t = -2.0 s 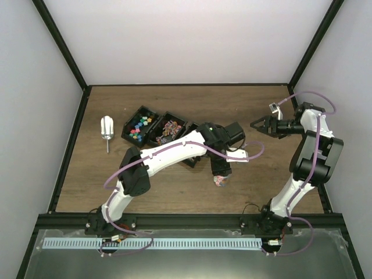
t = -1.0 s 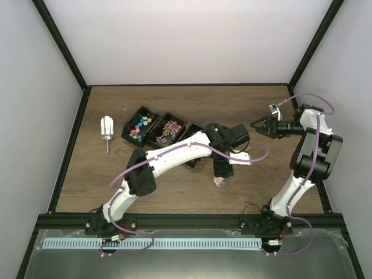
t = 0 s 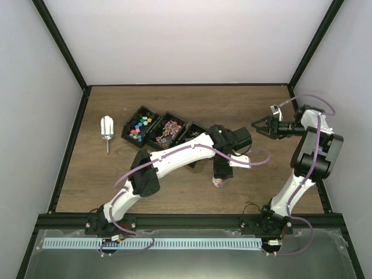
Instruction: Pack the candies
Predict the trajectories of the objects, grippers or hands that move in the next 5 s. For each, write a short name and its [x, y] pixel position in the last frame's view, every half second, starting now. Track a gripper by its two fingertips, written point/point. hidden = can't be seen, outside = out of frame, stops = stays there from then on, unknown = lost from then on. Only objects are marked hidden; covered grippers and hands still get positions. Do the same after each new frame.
clear candy jar: [220, 176] [220, 175] [220, 175] [214, 173] [199, 171] [188, 171] stops
clear jar lid: [223, 170] [222, 170] [222, 169] [216, 168] [199, 166] [188, 165] stops
robot's left gripper: [223, 163]/[224, 178] [221, 163]/[222, 179] [221, 163]/[222, 180] [219, 164]/[220, 179] [193, 161]/[196, 175] [187, 158]/[191, 179] [194, 149]/[198, 172] [181, 135]/[189, 157] [179, 130]/[188, 151] [181, 141]/[185, 163] [183, 156]/[186, 177]
robot's right gripper: [252, 125]/[257, 131] [253, 125]/[258, 130] [253, 124]/[258, 130] [253, 124]/[257, 130] [252, 127]/[256, 130] [245, 133]/[254, 126] [246, 124]/[253, 111] [210, 174]/[207, 152] [200, 187]/[202, 165] [193, 181]/[199, 161] [190, 179]/[194, 160]

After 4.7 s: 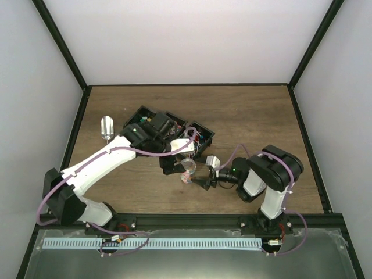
robot's left gripper: [182, 151]/[185, 172] [184, 157]/[187, 176] [186, 156]/[190, 174] [185, 156]/[190, 174] [185, 155]/[189, 172] [183, 154]/[188, 171] [183, 155]/[187, 173] [184, 157]/[188, 175] [184, 160]/[188, 174] [187, 161]/[185, 176] [184, 153]/[188, 174]
robot's right gripper: [191, 179]/[196, 160] [189, 180]/[194, 162] [186, 179]/[191, 162] [186, 177]/[190, 162] [186, 182]/[189, 168] [183, 180]/[186, 165] [181, 180]/[184, 166] stops

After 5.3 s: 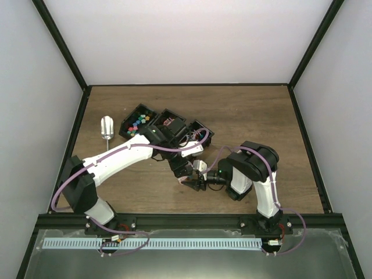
robot's left gripper: [183, 156]/[191, 175] [184, 162]/[190, 174] [187, 162]/[186, 177] [189, 159]/[183, 178] [184, 152]/[188, 173] [182, 157]/[188, 171] [183, 160]/[188, 172] [185, 158]/[191, 176] [184, 161]/[191, 177] [183, 162]/[189, 176] [187, 162]/[185, 176]

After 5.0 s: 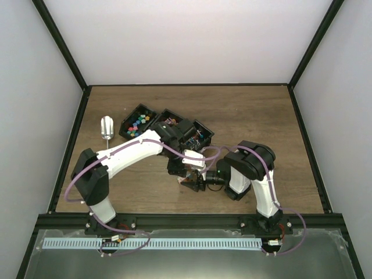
robot's left gripper: [187, 161]/[184, 177] [184, 157]/[187, 177] [182, 162]/[189, 177] [183, 162]/[189, 175] [187, 163]/[185, 177] [186, 159]/[179, 177] [185, 158]/[184, 180] [179, 161]/[188, 178] [180, 161]/[189, 175] [182, 162]/[188, 175] [186, 162]/[183, 177]

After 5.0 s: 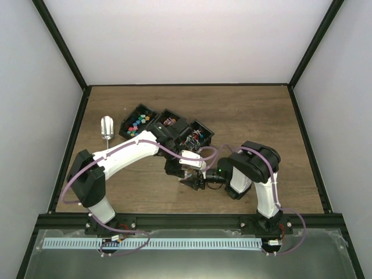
robot's left gripper: [186, 162]/[183, 177] [186, 161]/[181, 176] [188, 152]/[184, 173] [187, 153]/[187, 174] [181, 160]/[191, 177] [184, 162]/[194, 177] [186, 164]/[192, 177] [189, 164]/[188, 178] [190, 165]/[185, 178] [188, 162]/[181, 181] [185, 154]/[183, 176]

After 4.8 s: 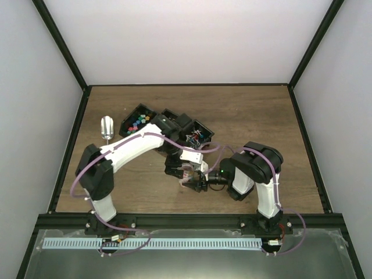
clear candy jar: [187, 175] [187, 175] [187, 176] [187, 176] [187, 176] [192, 174] [203, 172] [205, 173] stops
clear jar lid: [187, 170] [187, 170] [187, 171] [187, 171] [187, 171] [192, 169] [203, 167] [206, 169] stops
robot's left gripper: [186, 158]/[181, 178] [177, 149]/[183, 168] [165, 148]/[175, 164] [170, 165]/[179, 184] [175, 170]/[184, 188] [187, 172]/[190, 184] [199, 168]/[202, 185] [202, 169]/[205, 184] stops
robot's right gripper: [182, 184]/[184, 169] [187, 189]/[189, 167] [197, 179]/[196, 154] [197, 174]/[193, 150] [196, 168]/[190, 148] [203, 167]/[198, 148] [212, 167]/[205, 146] [214, 175]/[204, 156] [214, 178]/[202, 161] [212, 176]/[203, 164] [213, 179]/[202, 162]

